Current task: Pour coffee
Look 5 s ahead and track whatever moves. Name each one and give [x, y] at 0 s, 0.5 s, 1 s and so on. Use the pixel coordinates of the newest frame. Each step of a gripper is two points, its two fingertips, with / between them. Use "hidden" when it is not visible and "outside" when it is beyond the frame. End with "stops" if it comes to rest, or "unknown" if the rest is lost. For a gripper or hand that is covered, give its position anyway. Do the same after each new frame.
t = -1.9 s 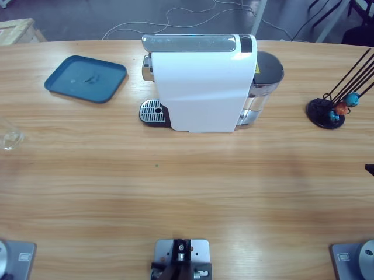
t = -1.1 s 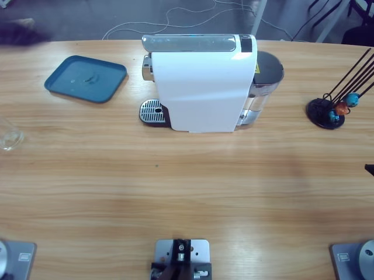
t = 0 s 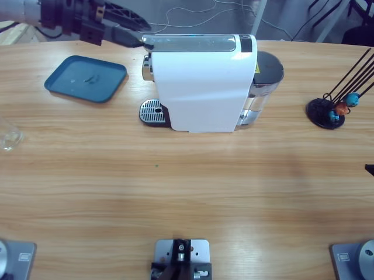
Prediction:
silver coffee machine lid: [189, 43] [190, 43] [225, 21] [233, 16] stops
blue coffee capsule: [351, 100] [351, 100] [351, 100] [351, 100] [351, 100] [351, 100] [351, 100] [356, 97] [348, 85] [277, 42] [216, 9]
left gripper: [144, 44]/[151, 29] [144, 40]/[150, 33] outside outside [46, 116]/[14, 83] [48, 107]/[16, 75] [52, 105]/[20, 74] [57, 106]/[24, 76] [60, 108]/[27, 78] [57, 114]/[25, 80] [56, 118]/[25, 83]
right gripper: [365, 166]/[373, 131] [365, 166]/[373, 131] [367, 161]/[373, 126] [355, 132]/[366, 111] [342, 99]/[357, 94] [342, 101]/[356, 95] [343, 103]/[352, 96] [349, 101]/[357, 93] [340, 90]/[348, 82] [269, 50]/[277, 39] [209, 19]/[217, 6]

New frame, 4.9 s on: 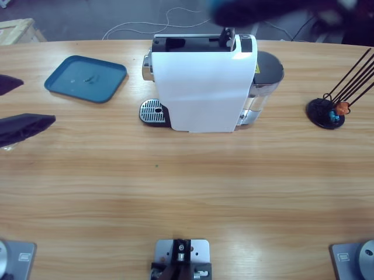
silver coffee machine lid: [233, 16] [233, 16] [233, 16] [233, 16] [233, 16] [233, 16] [233, 16] [219, 15] [188, 24] [188, 35] [189, 43]
blue coffee capsule: [220, 7] [200, 16] [181, 26] [166, 34] [167, 36] hidden hidden hidden hidden hidden hidden
left gripper: [56, 118]/[24, 82] [59, 120]/[27, 84] [62, 123]/[30, 86] [65, 125]/[32, 88] [66, 127]/[34, 90] [60, 126]/[28, 89] [49, 124]/[18, 86] [50, 129]/[19, 90] [43, 127]/[13, 90] [22, 114]/[6, 79] [5, 103]/[0, 70]
right gripper: [212, 17]/[221, 5] [196, 27]/[203, 13] [181, 37]/[185, 22] [169, 44]/[170, 30] [159, 44]/[166, 29] [198, 33]/[213, 18] outside outside [165, 16]/[164, 5] [170, 30]/[168, 6] [183, 50]/[182, 21]

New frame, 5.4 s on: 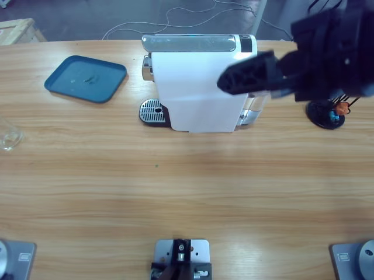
clear glass cup: [6, 132] [6, 132] [5, 131] [4, 128] [6, 126] [37, 103] [88, 80] [132, 103] [138, 101] [145, 98] [146, 99]
left gripper: outside outside outside [11, 122]/[3, 116] [16, 122]/[7, 115] [48, 103]/[33, 89] [99, 85]/[78, 61] [140, 112]/[129, 84] [148, 109]/[137, 81] [156, 106]/[145, 77] [143, 105]/[127, 73]
right gripper: [218, 86]/[222, 79] [216, 94]/[220, 87] [204, 104]/[207, 96] [201, 111]/[203, 104] [203, 111]/[205, 104] outside outside outside outside outside outside

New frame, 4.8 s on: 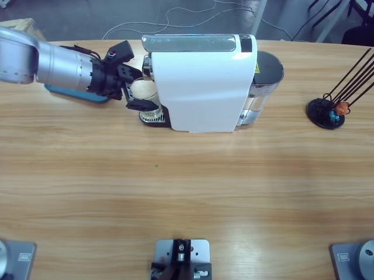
left gripper: [158, 107]/[146, 75] [119, 100]/[99, 69] [113, 112]/[93, 78] [114, 113]/[94, 78] [114, 113]/[94, 78] [114, 114]/[95, 79] [115, 114]/[95, 80] [115, 114]/[95, 80] stops
right gripper: outside outside outside [247, 19]/[250, 18] [244, 26]/[248, 24] outside outside outside [240, 9]/[259, 6] [246, 17]/[250, 15] [242, 31]/[245, 29]

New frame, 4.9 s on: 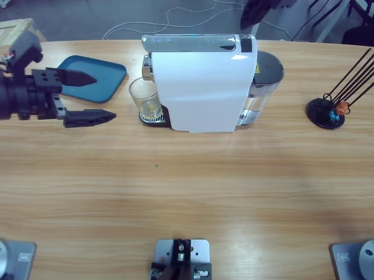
left gripper: [117, 116]/[97, 81] [119, 117]/[100, 84] [120, 116]/[101, 84] [121, 116]/[101, 83] [121, 116]/[102, 83] [121, 116]/[102, 83] [122, 117]/[103, 85] [123, 117]/[104, 85] [123, 118]/[105, 86] [126, 119]/[107, 86] [128, 120]/[109, 87]
right gripper: [241, 29]/[245, 27] [244, 36]/[247, 34] outside outside outside [232, 19]/[254, 13] [243, 26]/[247, 24] [244, 31]/[248, 29] [244, 35]/[248, 33] [251, 28]/[268, 23] [245, 26]/[286, 18]

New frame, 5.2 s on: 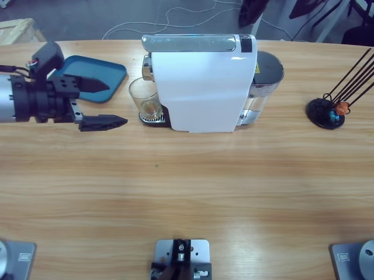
left gripper: [128, 121]/[110, 88] [126, 122]/[108, 89] [122, 123]/[103, 90] [116, 126]/[96, 91] [110, 128]/[89, 93] [105, 126]/[84, 93] [102, 122]/[79, 90] [102, 119]/[77, 92] [102, 116]/[77, 92] [105, 116]/[81, 90] [110, 118]/[88, 86]
right gripper: [240, 27]/[290, 18] [242, 26]/[292, 16] [257, 42]/[304, 27] [290, 85]/[332, 61] [316, 120]/[353, 87] [313, 121]/[349, 87] [316, 121]/[350, 86] [315, 121]/[349, 86] [314, 116]/[349, 82] [313, 119]/[348, 84] [313, 121]/[347, 85]

